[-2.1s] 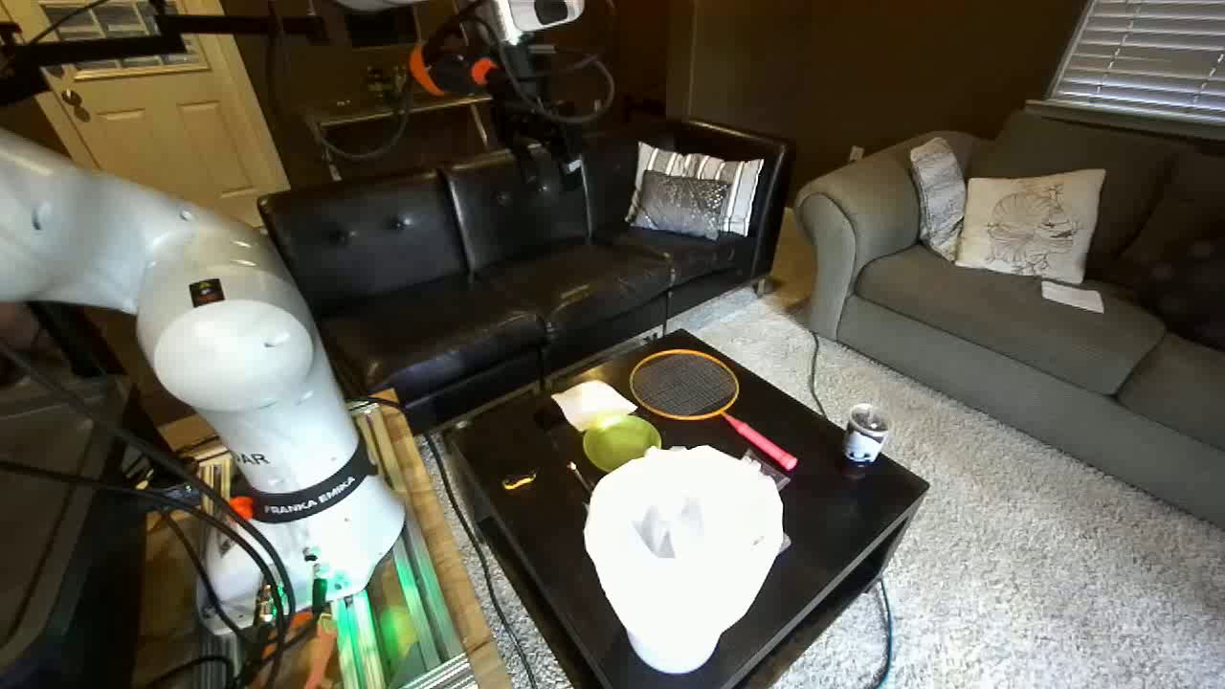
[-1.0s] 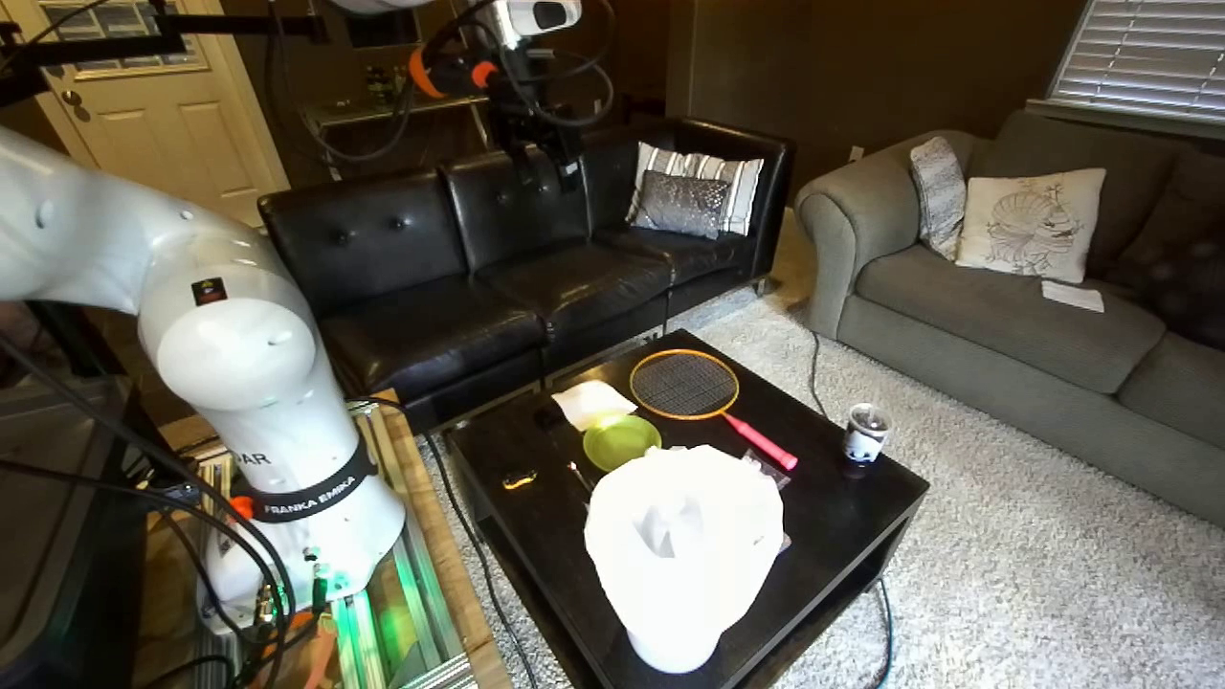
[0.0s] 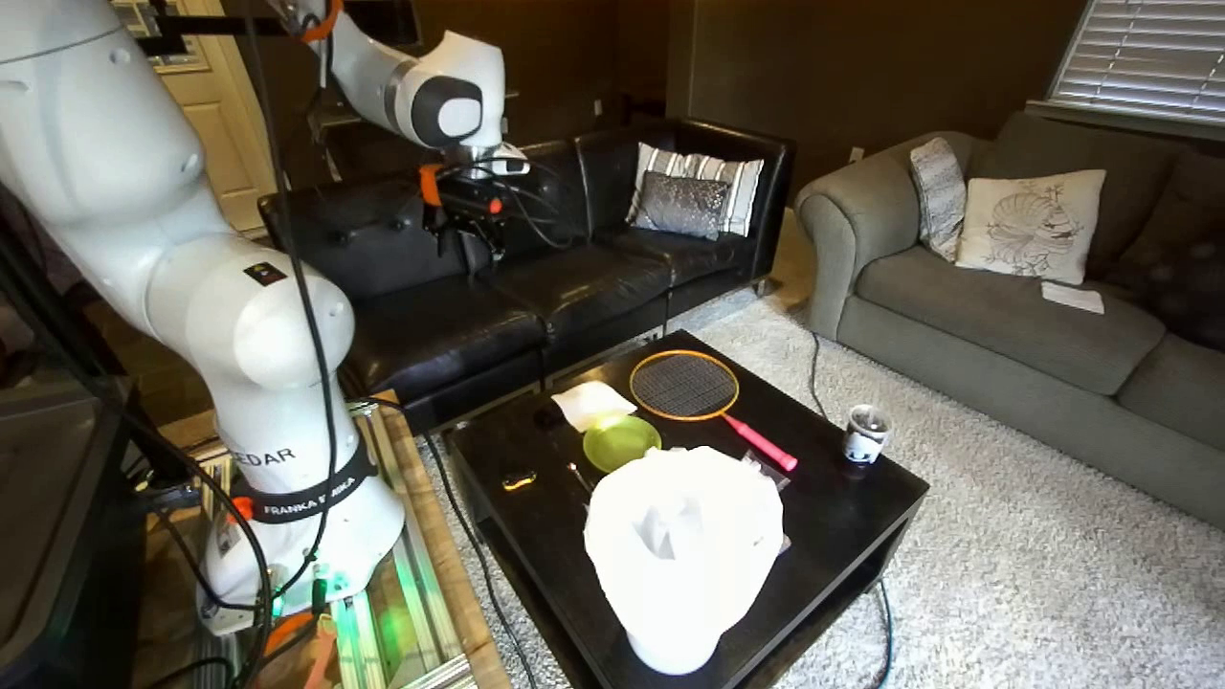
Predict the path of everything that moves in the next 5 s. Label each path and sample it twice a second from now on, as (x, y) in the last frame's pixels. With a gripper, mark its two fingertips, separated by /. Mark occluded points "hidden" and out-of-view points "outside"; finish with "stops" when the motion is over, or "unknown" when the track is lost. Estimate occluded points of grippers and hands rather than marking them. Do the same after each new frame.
gripper: (493, 269)/(447, 255) (486, 280)/(440, 266) (470, 301)/(425, 285) (437, 353)/(398, 333) (449, 384)/(418, 361) (454, 388)/(425, 365) (467, 413)/(441, 389) (495, 431)/(470, 408) (512, 442)/(486, 422) (515, 443)/(490, 423) (529, 463)/(504, 441)

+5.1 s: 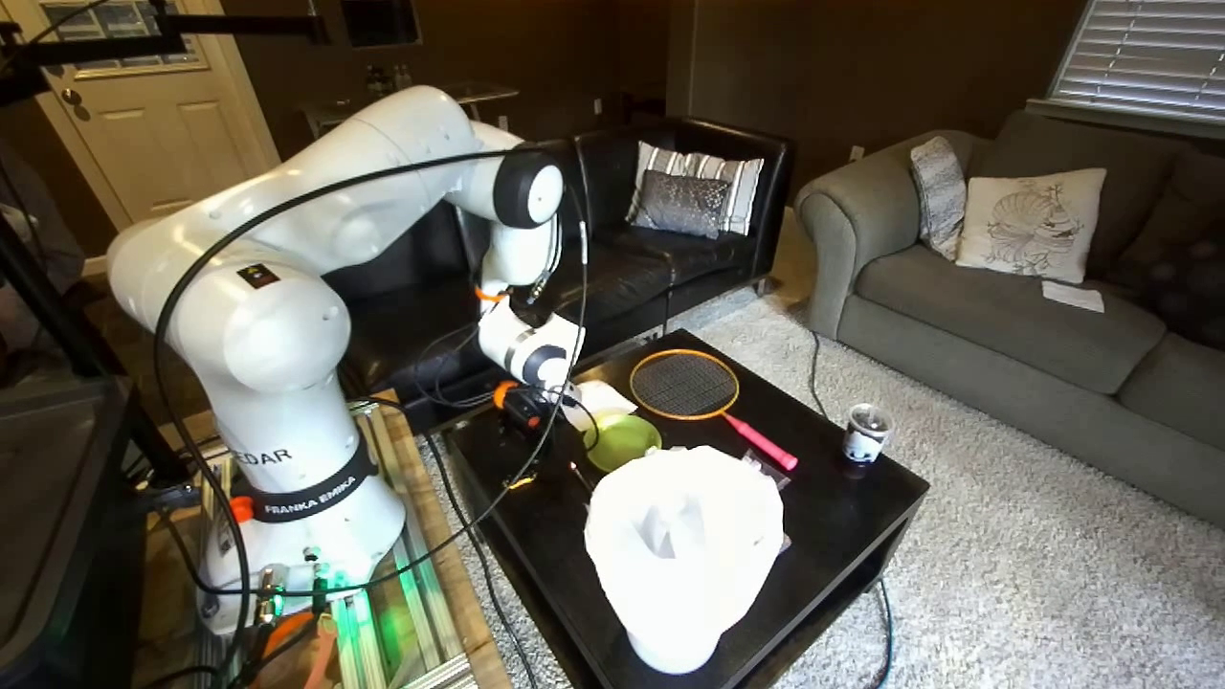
small yellow and black tool: (519, 480) (519, 480) (519, 480) (519, 480) (519, 480) (520, 471) (527, 453) (543, 439) (563, 446) (564, 453) (558, 460)
gripper: (530, 468)/(506, 446) (533, 474)/(511, 452) (541, 481)/(519, 458) (541, 483)/(521, 462) (535, 481)/(526, 472) (534, 478)/(526, 470) (541, 444)/(533, 435) (551, 429)/(542, 420) (552, 409)/(544, 400) (542, 413)/(533, 403) (531, 422)/(525, 411)

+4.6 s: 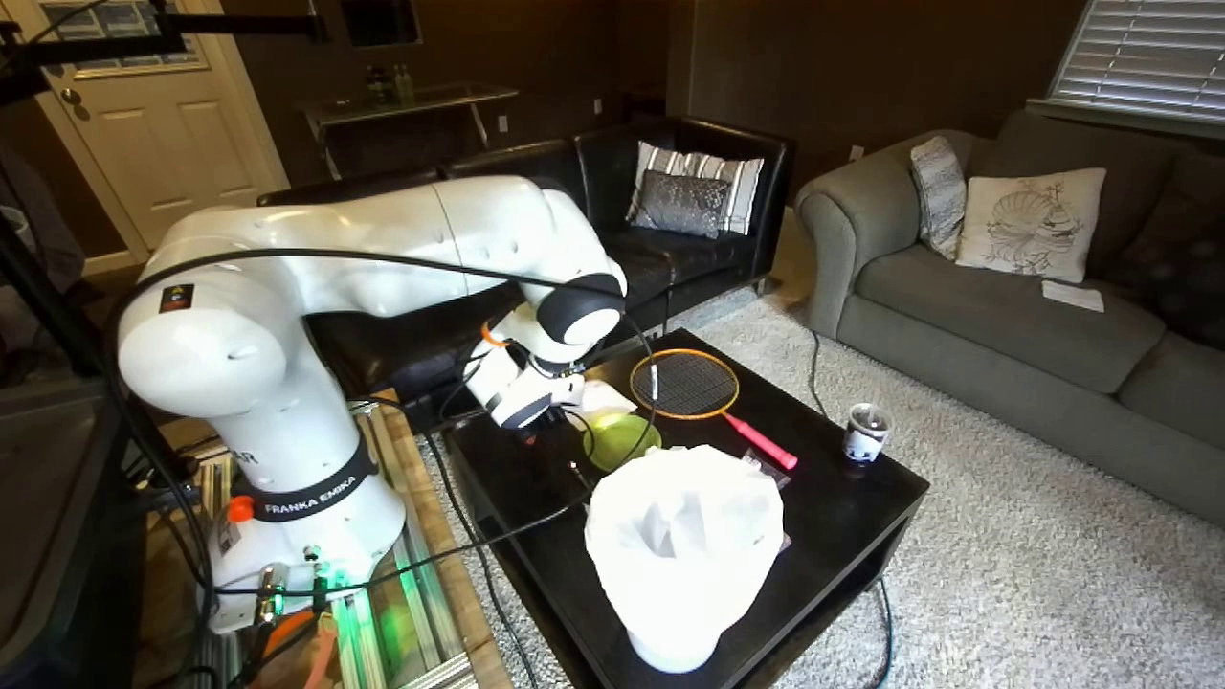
small yellow and black tool: (565, 455) (557, 461) (551, 463) (548, 463) (547, 462) (545, 462) (542, 464) (540, 464) (538, 463) (544, 459) (540, 451)
gripper: (537, 416)/(529, 406) (534, 421)/(528, 410) (546, 421)/(542, 409) (547, 422)/(545, 410) (556, 430)/(554, 418) (556, 429)/(553, 403) (551, 441)/(545, 410) (544, 447)/(536, 419) (545, 445)/(539, 426) (545, 438)/(541, 428) (549, 451)/(543, 443)

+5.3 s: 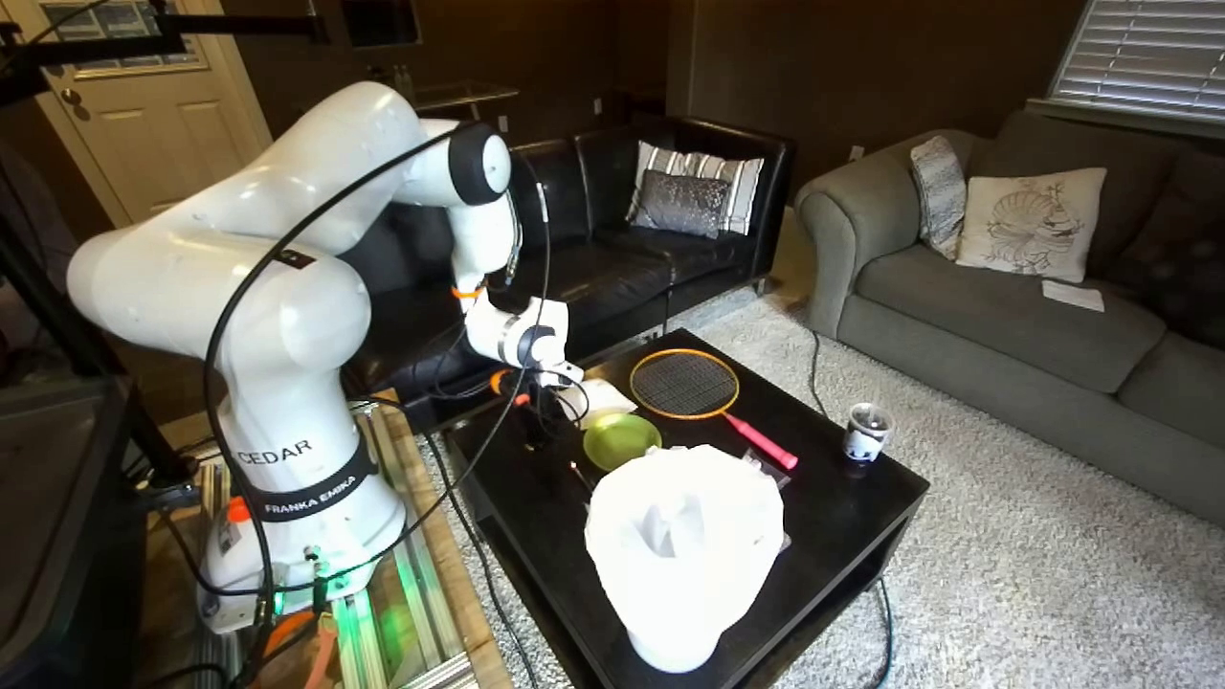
small yellow and black tool: (536, 446) (522, 452) (513, 459) (524, 463) (535, 462) (553, 456) (556, 454) (548, 448) (538, 439) (530, 441) (502, 451)
gripper: (540, 454)/(533, 447) (526, 460)/(515, 457) (521, 464)/(507, 465) (531, 468)/(517, 473) (548, 459)/(534, 467) (567, 452)/(555, 461) (573, 449)/(559, 459) (563, 448)/(546, 455) (555, 436)/(537, 439) (549, 439)/(531, 440) (515, 457)/(497, 454)

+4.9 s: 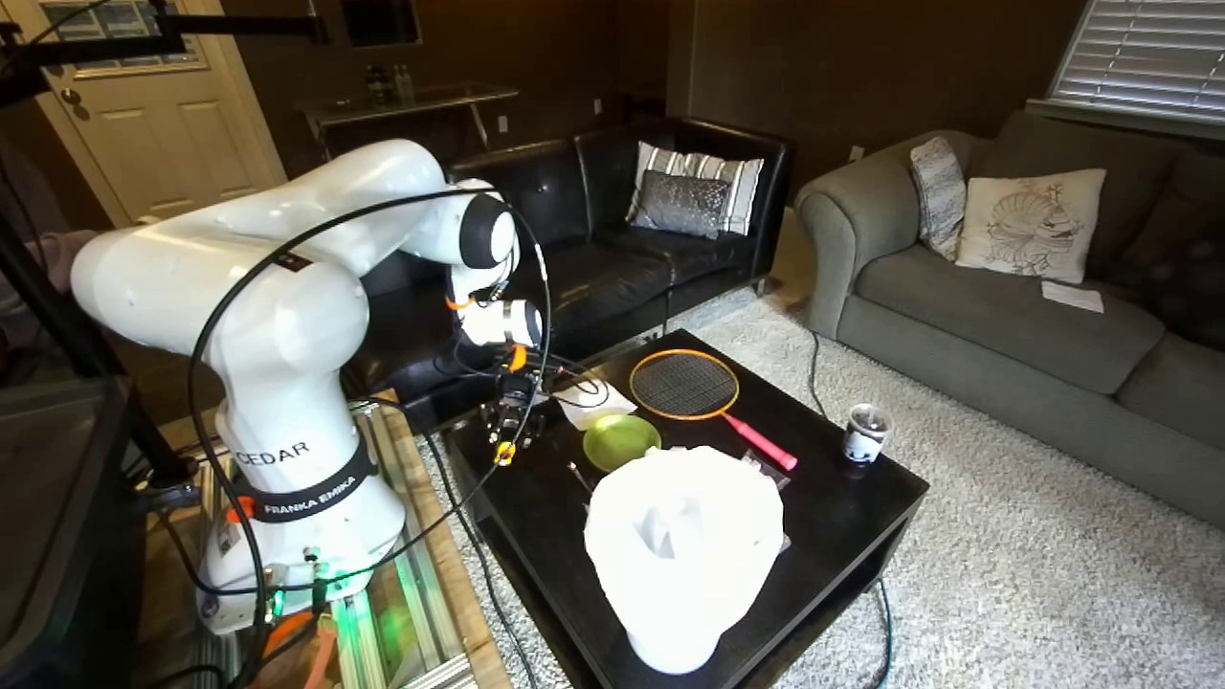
small yellow and black tool: (505, 452) (482, 450) (489, 441) (503, 437) (518, 433) (533, 430) (538, 448) stops
gripper: (520, 455)/(502, 453) (495, 459)/(479, 454) (500, 450)/(485, 448) (520, 447)/(505, 448) (538, 437)/(524, 443) (545, 427)/(532, 435) (552, 416)/(526, 434) (556, 416)/(524, 434) (563, 423)/(529, 428) (556, 431)/(525, 424) (561, 436)/(547, 427)

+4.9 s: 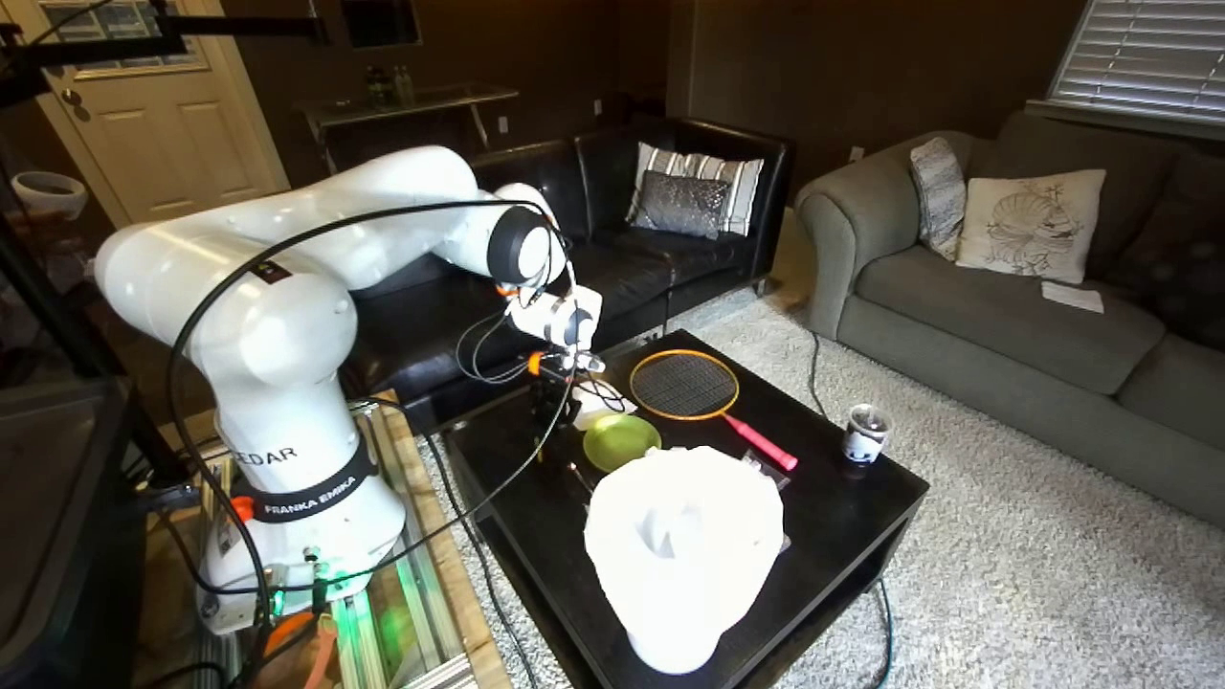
gripper: (558, 435)/(540, 426) (565, 434)/(562, 430) (573, 433)/(573, 432) (571, 441)/(571, 441) (558, 448)/(558, 448) (550, 445)/(550, 445) (545, 447)/(545, 447) (539, 450)/(539, 449) (533, 449)/(533, 449) (525, 443)/(524, 443) (533, 439)/(532, 439)

